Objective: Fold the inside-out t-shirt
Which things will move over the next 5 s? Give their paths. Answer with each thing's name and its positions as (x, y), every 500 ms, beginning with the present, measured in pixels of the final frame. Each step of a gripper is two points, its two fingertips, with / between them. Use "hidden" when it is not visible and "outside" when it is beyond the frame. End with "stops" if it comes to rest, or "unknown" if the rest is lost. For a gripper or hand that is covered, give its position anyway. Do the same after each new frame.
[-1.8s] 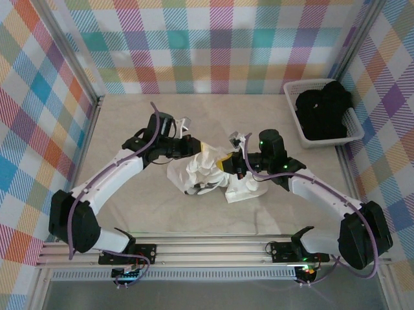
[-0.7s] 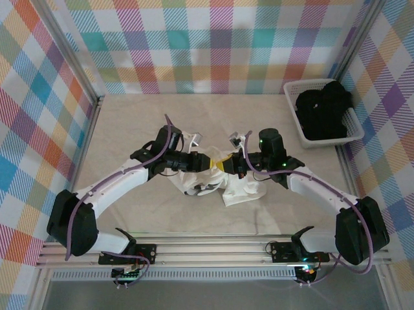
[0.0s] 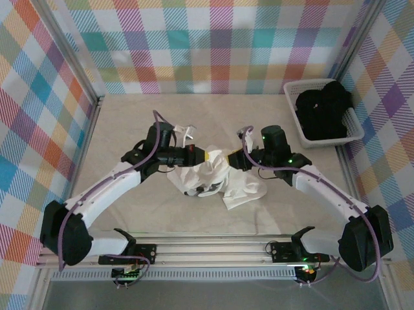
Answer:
robot's left gripper: (207, 157)/(208, 157) (207, 140)/(207, 140) (204, 141)/(204, 141) (188, 134)/(188, 133) (179, 154)/(190, 151) (203, 164)/(209, 165) (207, 167)/(212, 167) (210, 165)/(210, 165) (219, 181)/(223, 188) (197, 161)/(208, 161) (212, 165)/(213, 165)
robot's right gripper: (227, 158)/(230, 156) (222, 169)/(228, 162) (211, 163)/(212, 161) (223, 165)/(223, 165) (221, 164)/(221, 164) (221, 161)/(221, 161) (221, 160)/(221, 160) (226, 156)/(226, 156) (227, 155)/(227, 155) (228, 161)/(228, 161) (231, 158)/(231, 158)

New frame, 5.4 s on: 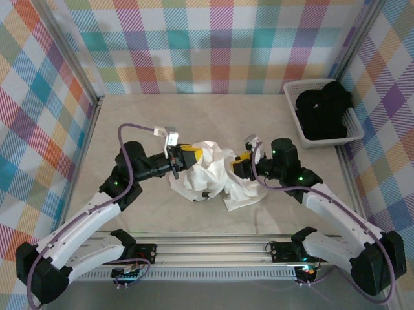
robot's left gripper: (201, 150)/(202, 150) (206, 155)/(206, 156) (206, 157)/(206, 157) (205, 157)/(206, 158) (198, 155)/(201, 157) (197, 168)/(205, 171) (202, 161)/(210, 161) (205, 160)/(208, 160) (204, 156)/(205, 156) (202, 160)/(202, 160) (188, 163)/(188, 163)
robot's right gripper: (231, 164)/(236, 159) (222, 178)/(227, 166) (214, 161)/(219, 155) (214, 157)/(215, 156) (227, 143)/(227, 143) (220, 146)/(220, 146) (220, 146)/(220, 146) (221, 146)/(221, 146) (228, 144)/(228, 144) (231, 140)/(231, 140) (224, 144)/(224, 144)

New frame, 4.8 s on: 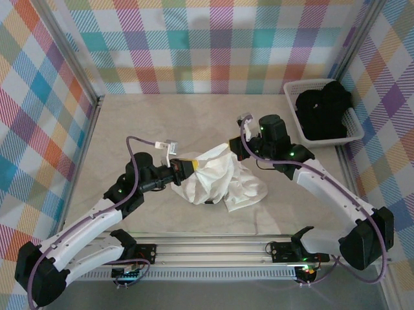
robot's left gripper: (196, 162)/(196, 162) (182, 166)/(182, 166) (179, 174)/(187, 173) (185, 172)/(194, 172) (185, 169)/(190, 169) (186, 164)/(193, 164) (187, 170)/(197, 170) (191, 167)/(191, 167) (194, 167)/(194, 167) (213, 189)/(213, 189) (228, 196)/(231, 202)
robot's right gripper: (230, 141)/(230, 141) (215, 148)/(215, 148) (208, 146)/(208, 146) (207, 146)/(207, 146) (207, 147)/(207, 147) (209, 148)/(209, 148) (209, 147)/(209, 147) (209, 147)/(209, 147) (223, 140)/(223, 140) (235, 137)/(235, 137) (257, 174)/(265, 174)

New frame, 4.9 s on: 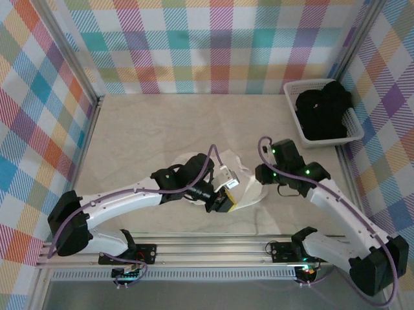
white t-shirt with black print: (219, 178) (218, 183) (220, 168) (223, 126) (229, 144) (230, 153) stops
robot's left gripper: (234, 203)/(235, 206) (170, 158)/(182, 154) (184, 164)/(184, 164) (174, 114)/(174, 114) (172, 169)/(184, 167) (188, 169)/(201, 169) (183, 171)/(196, 173) (184, 172)/(198, 173) (195, 176)/(207, 177) (208, 171)/(208, 171) (209, 172)/(209, 172)
robot's right gripper: (258, 172)/(262, 172) (223, 151)/(235, 148) (223, 155)/(223, 155) (254, 103)/(254, 103) (237, 171)/(246, 167) (223, 165)/(232, 162) (212, 170)/(217, 168) (220, 156)/(220, 156) (225, 158)/(225, 158) (233, 151)/(239, 150) (222, 172)/(229, 171)

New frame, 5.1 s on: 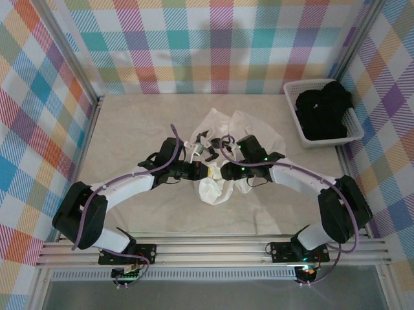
robot's left gripper: (209, 172)/(209, 172) (207, 171)/(208, 171) (197, 158)/(197, 158) (181, 162)/(192, 163) (205, 164)/(213, 166) (213, 159)/(215, 159) (216, 169)/(216, 169) (215, 168)/(215, 168) (214, 166)/(214, 166) (208, 161)/(208, 161) (196, 156)/(196, 156)
robot's right gripper: (223, 173)/(230, 171) (226, 173)/(226, 173) (225, 153)/(225, 153) (221, 149)/(221, 149) (220, 148)/(220, 148) (222, 149)/(222, 149) (226, 148)/(226, 148) (232, 153)/(236, 153) (222, 165)/(227, 163) (226, 164)/(226, 164) (232, 167)/(232, 167)

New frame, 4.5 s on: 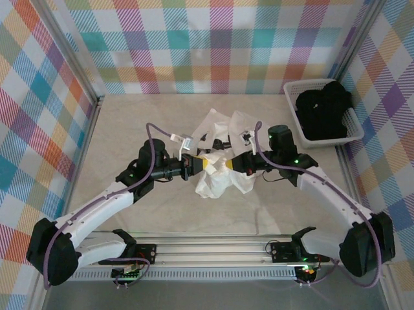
robot's left gripper: (206, 161)/(207, 161) (196, 156)/(196, 156) (198, 157)/(198, 157) (198, 159)/(198, 159) (182, 157)/(189, 157) (174, 169)/(186, 170) (186, 168)/(196, 169) (192, 159)/(193, 159) (197, 163)/(197, 163) (183, 158)/(183, 158) (170, 167)/(178, 166)
robot's right gripper: (227, 164)/(227, 164) (232, 168)/(232, 168) (228, 170)/(234, 164) (213, 172)/(214, 169) (207, 167)/(207, 167) (203, 161)/(203, 161) (203, 158)/(203, 158) (204, 159)/(204, 159) (219, 151)/(219, 151) (216, 156)/(216, 156) (198, 154)/(198, 154)

